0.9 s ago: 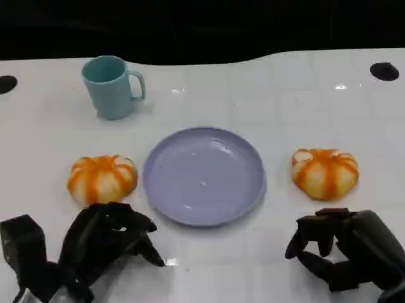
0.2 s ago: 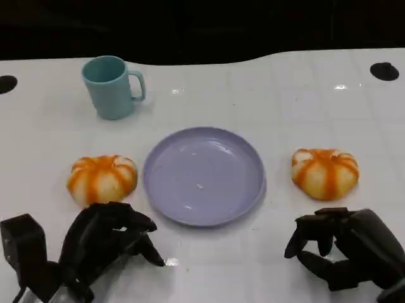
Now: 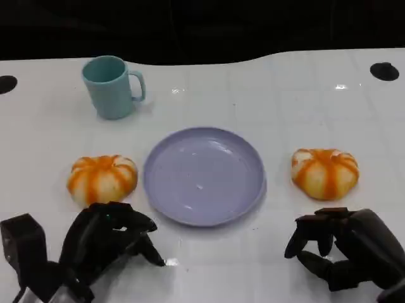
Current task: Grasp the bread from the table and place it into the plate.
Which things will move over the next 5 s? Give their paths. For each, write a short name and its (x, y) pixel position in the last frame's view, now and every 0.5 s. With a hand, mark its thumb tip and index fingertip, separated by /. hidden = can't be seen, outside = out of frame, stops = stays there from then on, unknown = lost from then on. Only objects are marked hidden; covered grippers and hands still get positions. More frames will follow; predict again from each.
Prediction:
orange striped bread roll: (325, 174) (325, 174) (325, 174) (325, 174) (325, 174) (325, 174) (326, 172) (330, 167) (327, 155) (295, 141) (240, 149)
right black robot hand: (297, 254)/(286, 256) (299, 243)/(283, 235) (303, 233)/(284, 212) (312, 223)/(292, 184) (321, 214)/(300, 156) (322, 210)/(301, 146) (318, 207)/(298, 149) (316, 197)/(301, 158) (309, 184)/(298, 157) (279, 172)/(268, 148) (228, 180)/(216, 157)

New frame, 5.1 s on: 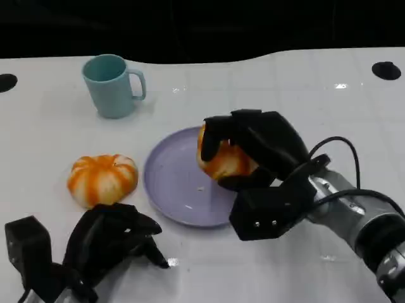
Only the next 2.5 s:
orange striped bread roll: (229, 151) (213, 161) (210, 179) stops
right black robot hand: (218, 182)/(206, 159) (209, 191)/(182, 150) (209, 187)/(186, 124) (235, 198)/(214, 131) (281, 205)/(262, 196) (298, 233)/(289, 246)

